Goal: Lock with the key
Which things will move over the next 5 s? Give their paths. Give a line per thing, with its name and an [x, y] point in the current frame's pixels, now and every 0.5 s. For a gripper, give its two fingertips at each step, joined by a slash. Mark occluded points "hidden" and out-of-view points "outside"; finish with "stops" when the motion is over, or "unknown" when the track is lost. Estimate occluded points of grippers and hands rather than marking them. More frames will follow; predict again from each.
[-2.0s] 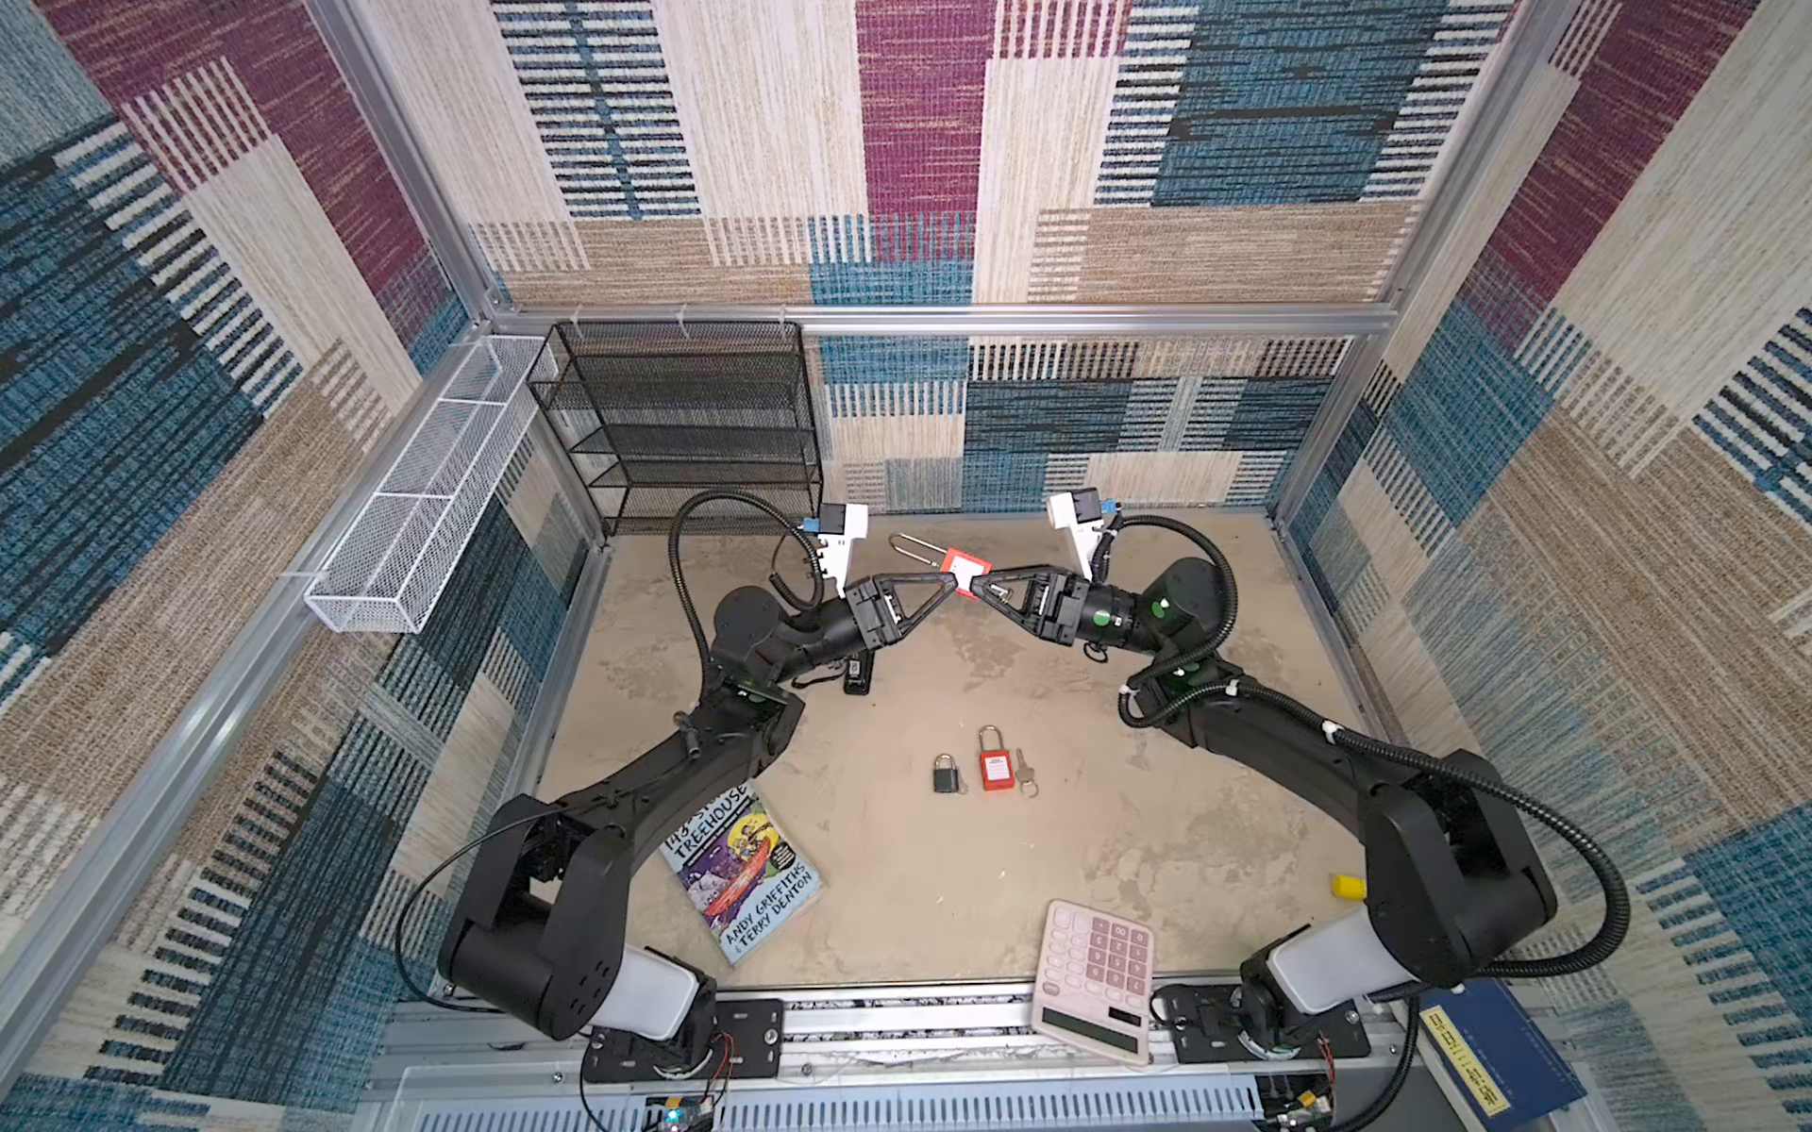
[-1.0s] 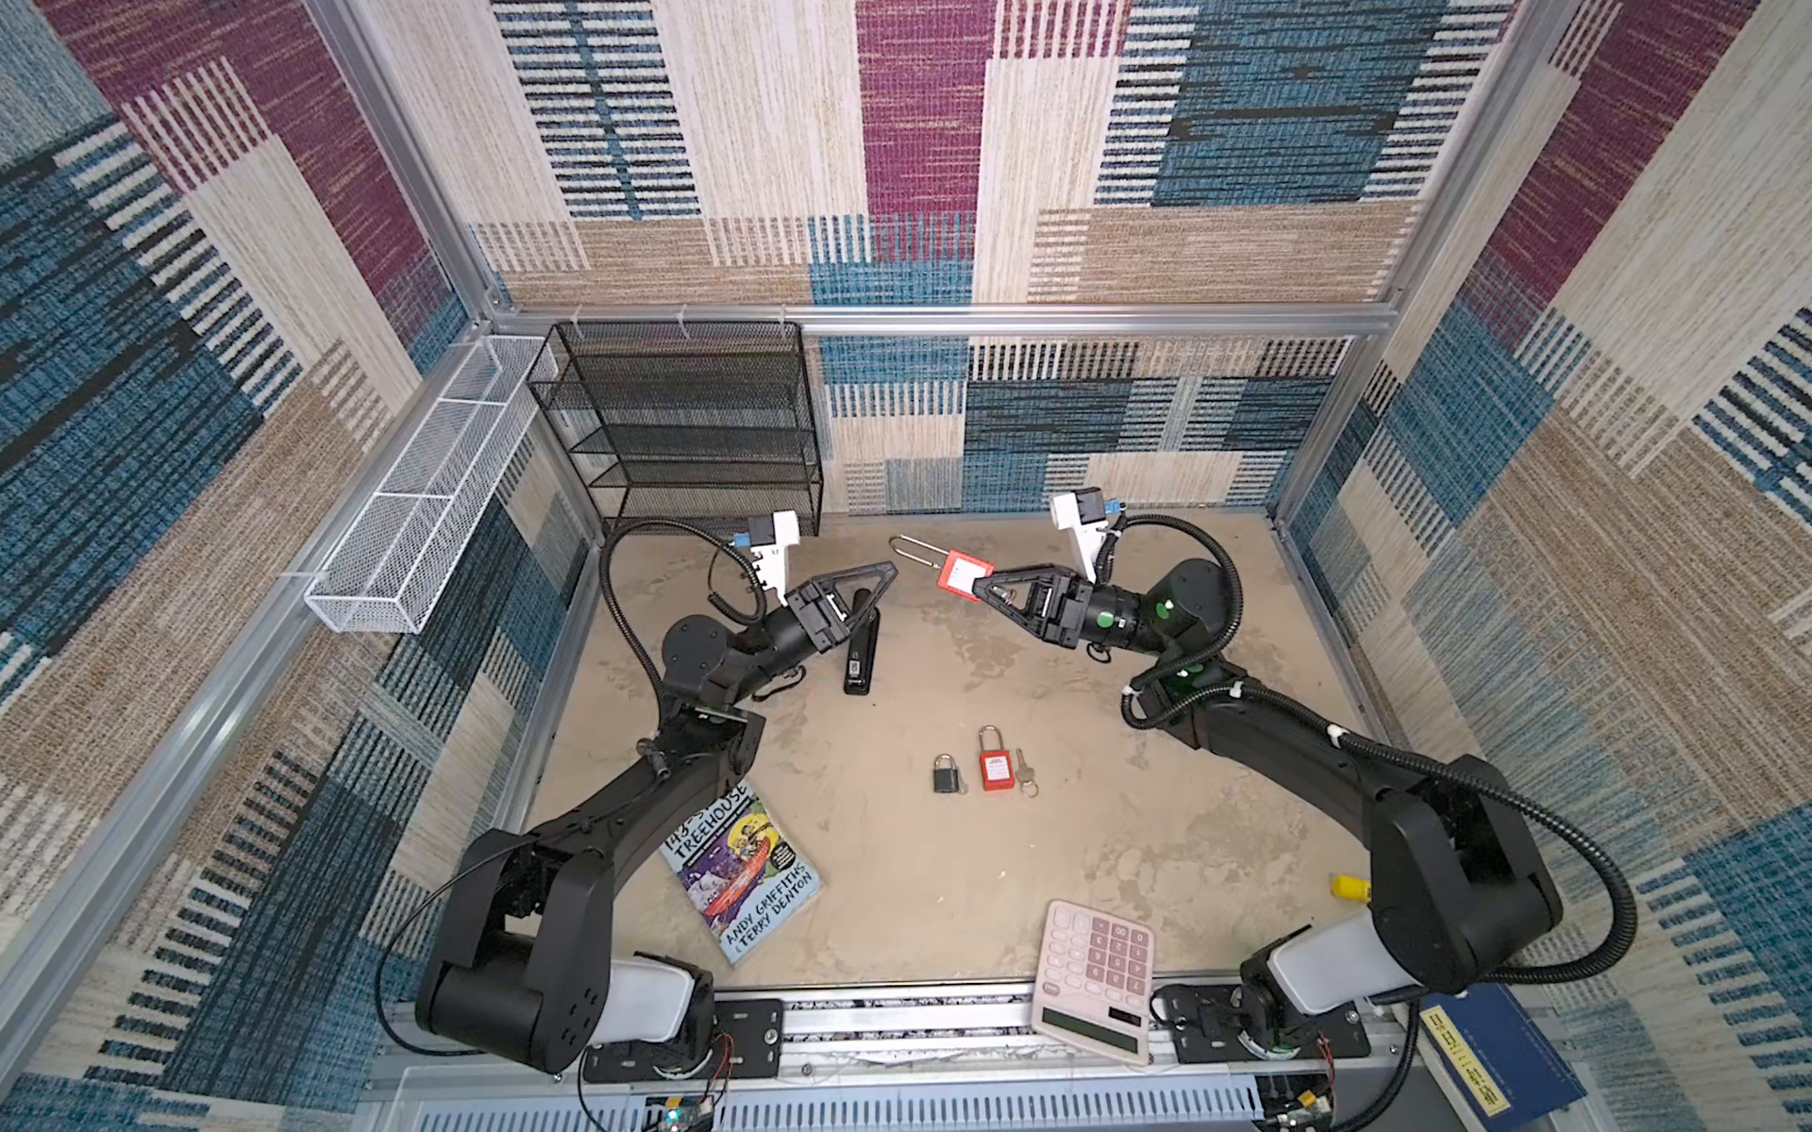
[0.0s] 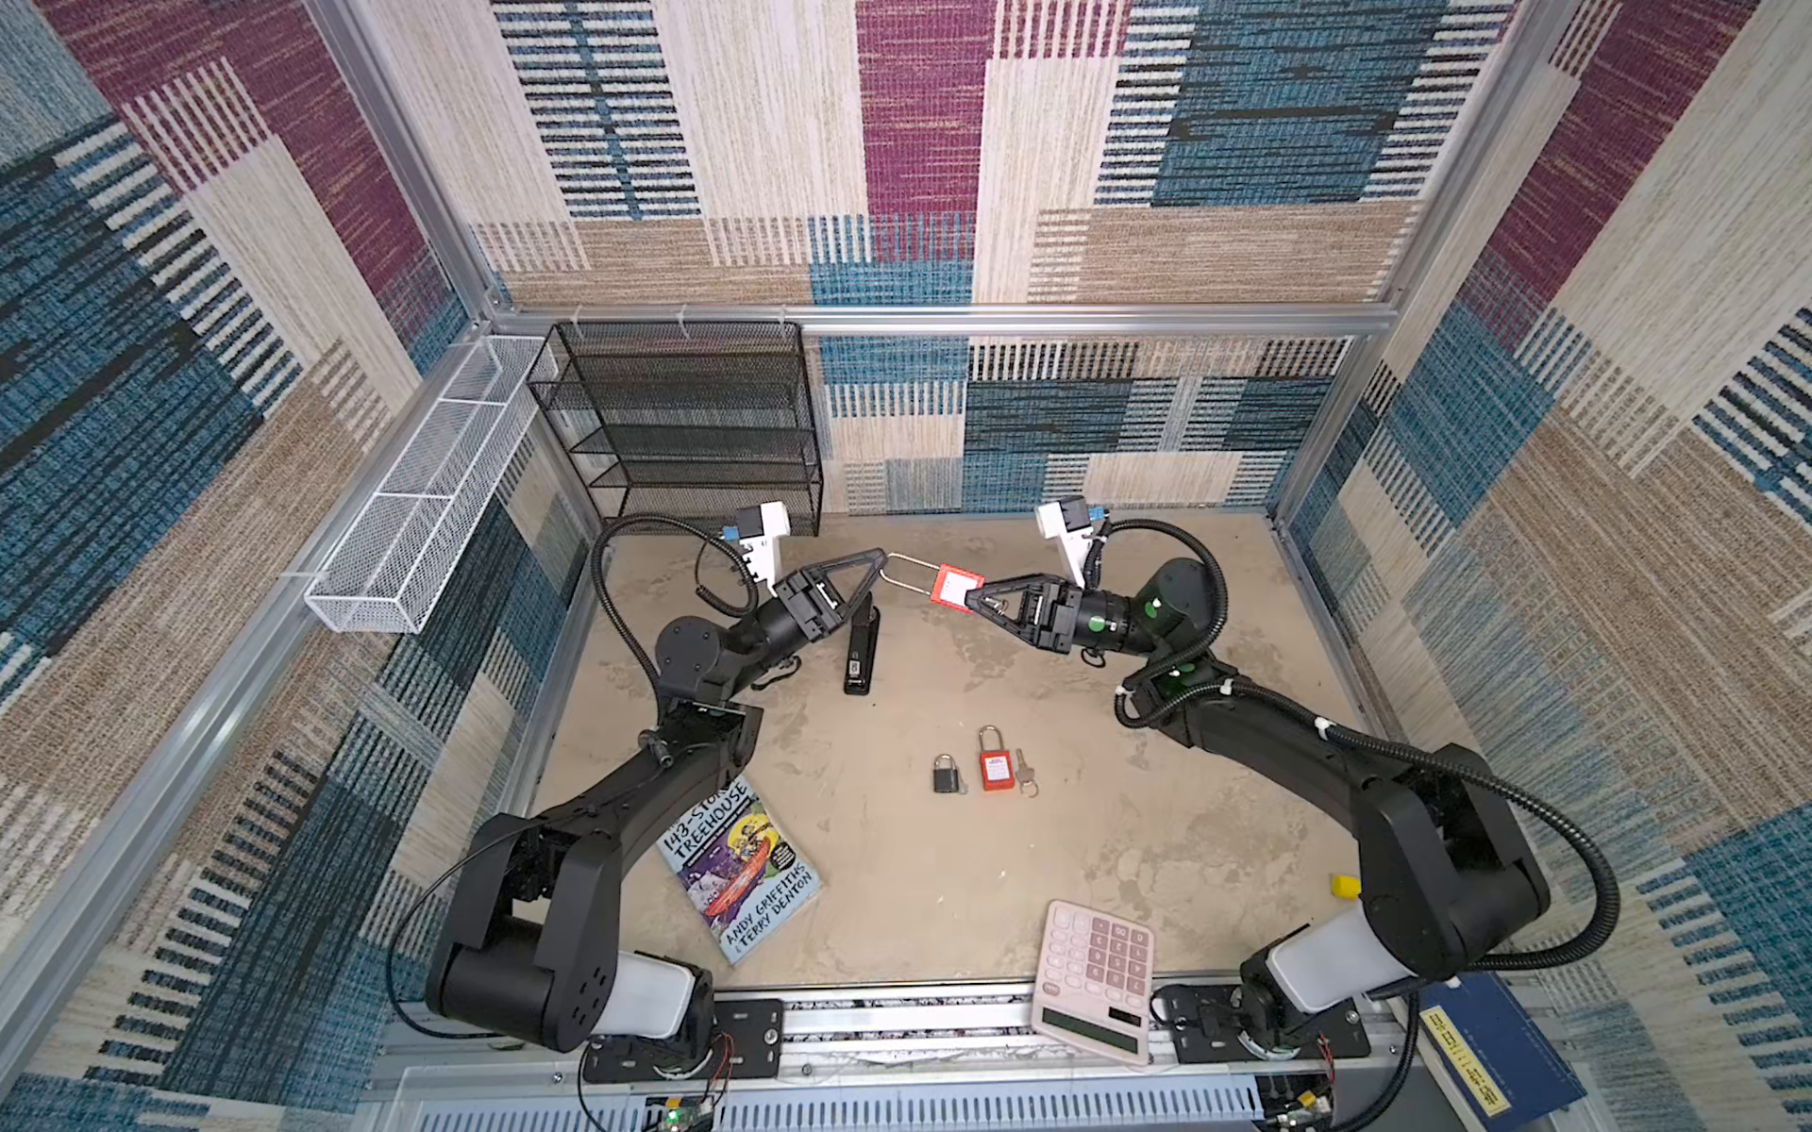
red long-shackle padlock: [940, 580] [938, 580] [933, 578] [922, 574] [914, 574] [903, 580] stops
robot's right gripper: [967, 597]/[965, 594] [964, 596]/[963, 593] [961, 591]/[958, 590] [947, 587]/[944, 585] [942, 589]/[940, 587] [923, 590]/[922, 588] [913, 594]/[911, 593] [928, 596]/[925, 596] [941, 584]/[936, 584] [937, 593]/[933, 594] [933, 597]/[931, 597]

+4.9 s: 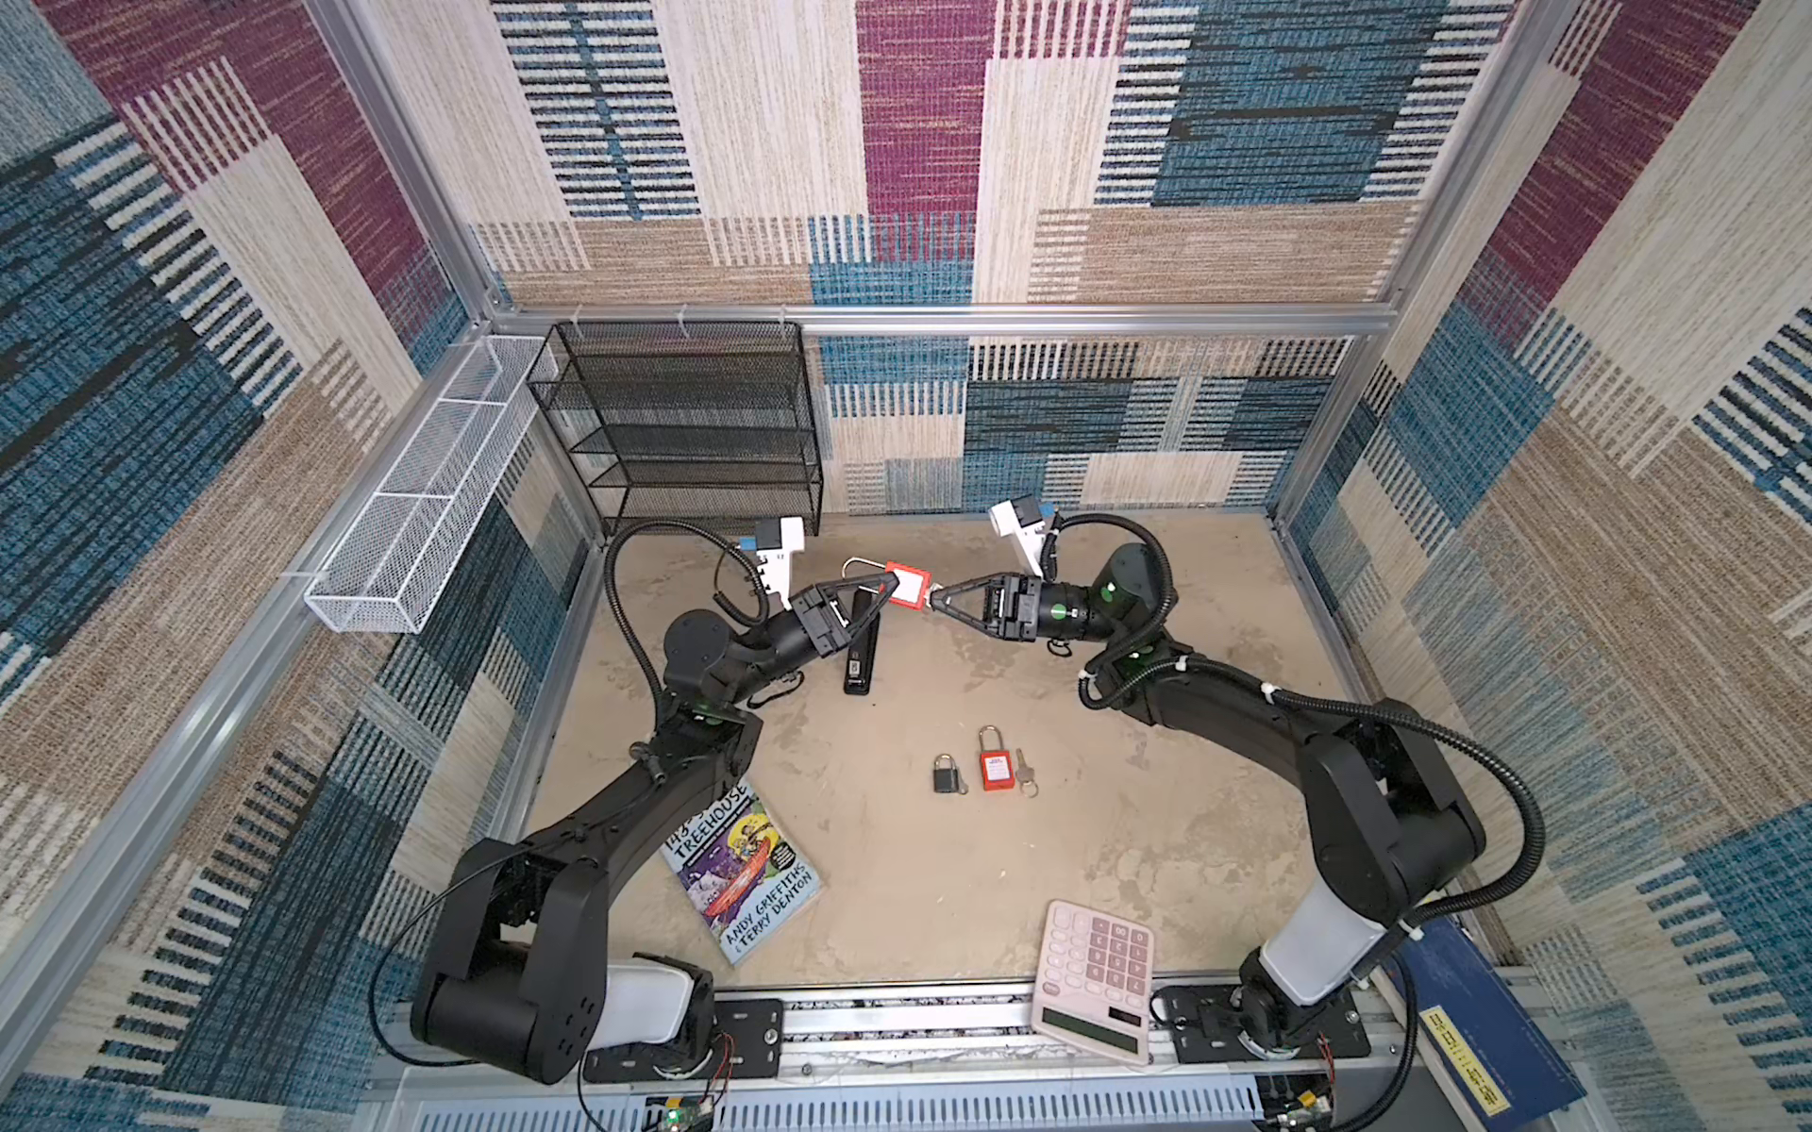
red long-shackle padlock: [892, 583] [895, 581] [893, 580] [878, 578] [909, 596] [994, 664] [1025, 717] [1052, 759] stops
small key with ring: [937, 600] [941, 596] [951, 598] [975, 609] [1034, 622] [1100, 634] [1123, 637] [1141, 640] stops
robot's left gripper: [895, 581]/[896, 580] [897, 577]/[898, 576] [891, 577]/[892, 576] [877, 576]/[878, 575] [905, 595]/[908, 593] [1007, 670]/[1013, 669] [1044, 743]/[1053, 745] [1060, 761]/[1068, 762] stops
robot's right gripper: [933, 597]/[931, 597] [938, 598]/[936, 596] [941, 596]/[939, 594] [964, 606]/[962, 605] [1029, 613]/[1031, 612] [1102, 615]/[1107, 616] [1137, 607]/[1141, 608] [1141, 620]/[1145, 622] stops

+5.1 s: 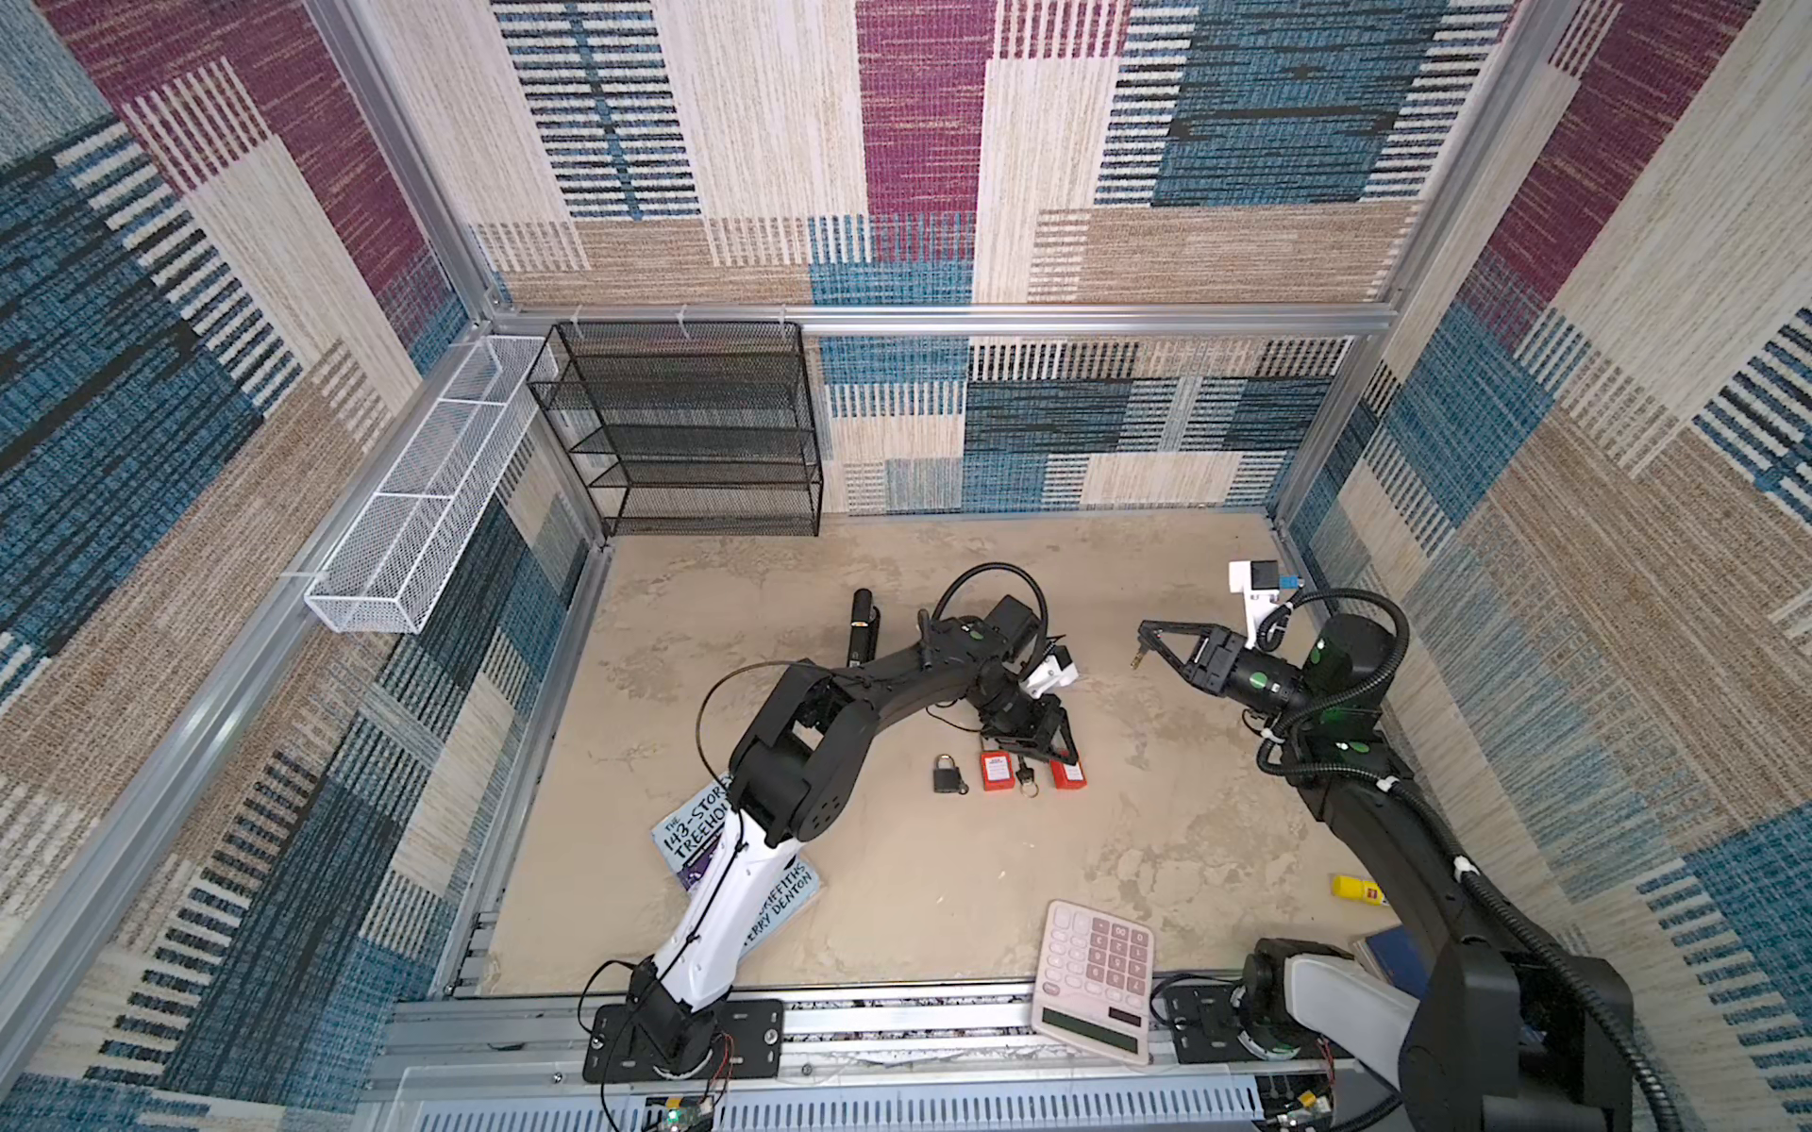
small key with ring: [1141, 648] [1143, 648] [1140, 680] [1127, 712] [1109, 729] [1097, 749] [1092, 776] stops
robot's left gripper: [1056, 759]/[1077, 761] [1050, 745]/[1074, 747] [1046, 715]/[1070, 717] [1025, 739]/[1050, 740] [1016, 738]/[1040, 738] [1014, 739]/[1037, 739] [1014, 740]/[1037, 741] [1004, 732]/[1040, 733] [829, 658]/[893, 657] [738, 650]/[815, 659] [686, 683]/[763, 681]
robot's right gripper: [1142, 626]/[1145, 628] [1143, 625]/[1147, 626] [1143, 650]/[1148, 654] [1110, 707]/[1118, 713] [1098, 707]/[1109, 711] [1094, 730]/[1105, 733] [1093, 748]/[1111, 754] [1086, 731]/[1112, 741] [1114, 664]/[1176, 675] [1198, 673]/[1275, 691] [1191, 666]/[1267, 678]

